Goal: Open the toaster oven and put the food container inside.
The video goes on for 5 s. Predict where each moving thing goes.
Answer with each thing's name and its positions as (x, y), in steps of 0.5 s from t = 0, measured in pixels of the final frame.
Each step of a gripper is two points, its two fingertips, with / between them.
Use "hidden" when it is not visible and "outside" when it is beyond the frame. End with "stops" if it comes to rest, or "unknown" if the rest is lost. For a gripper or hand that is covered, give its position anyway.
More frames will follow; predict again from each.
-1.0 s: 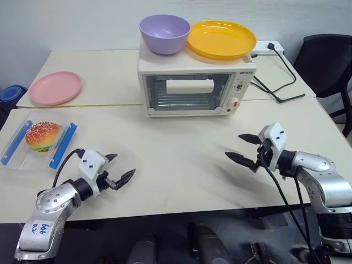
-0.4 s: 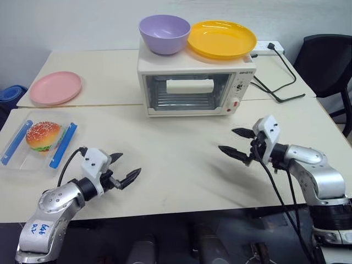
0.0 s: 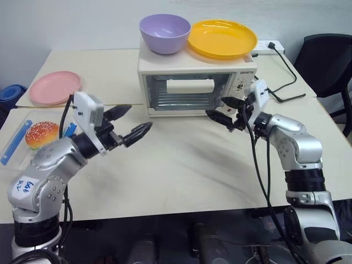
toaster oven glass door: (188, 92) (188, 92) (189, 103) (190, 114) (189, 126) (189, 135) stops
clear food container with burger: (38, 142) (38, 142) (38, 142) (38, 142) (38, 142) (38, 142) (38, 142) (38, 142) (38, 142) (44, 128) (136, 132)
left gripper: (132, 106)/(153, 123) (138, 96)/(159, 113) (144, 94)/(155, 105) (150, 104)/(151, 106) (153, 123)/(155, 124) (151, 143)/(152, 145) (74, 156)/(98, 155) (36, 154)/(44, 153) (31, 155)/(34, 156) (33, 149)/(36, 151) (105, 134)/(106, 131)
right gripper: (221, 98)/(205, 111) (211, 89)/(196, 103) (207, 106)/(191, 120) (210, 124)/(196, 138) (234, 139)/(222, 157) (217, 124)/(208, 147) (195, 122)/(192, 147) (189, 123)/(187, 149) (194, 123)/(189, 148) (206, 124)/(200, 147) (221, 128)/(212, 148)

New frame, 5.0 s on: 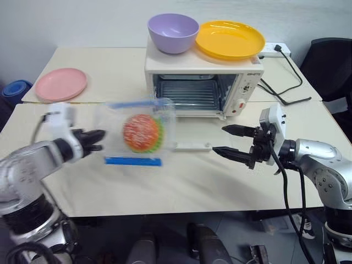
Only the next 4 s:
toaster oven glass door: (189, 135) (189, 135) (189, 135) (189, 135) (189, 135) (189, 135) (189, 135) (189, 135) (191, 106)
clear food container with burger: (136, 132) (184, 128) (188, 130) (187, 130) (190, 124) (190, 99) (188, 90) (187, 94) (187, 94)
left gripper: (105, 134)/(106, 131) (151, 122)/(153, 120) (161, 118)/(162, 116) (139, 121)/(145, 124) (157, 143)/(158, 144) (169, 120)/(171, 122) (137, 102)/(141, 107) (119, 102)/(134, 124) (117, 100)/(133, 123)
right gripper: (221, 128)/(212, 148) (246, 127)/(231, 144) (246, 129)/(232, 146) (228, 143)/(222, 157) (203, 152)/(201, 153) (205, 119)/(203, 121) (212, 125)/(211, 127) (217, 153)/(216, 155) (225, 106)/(224, 108)

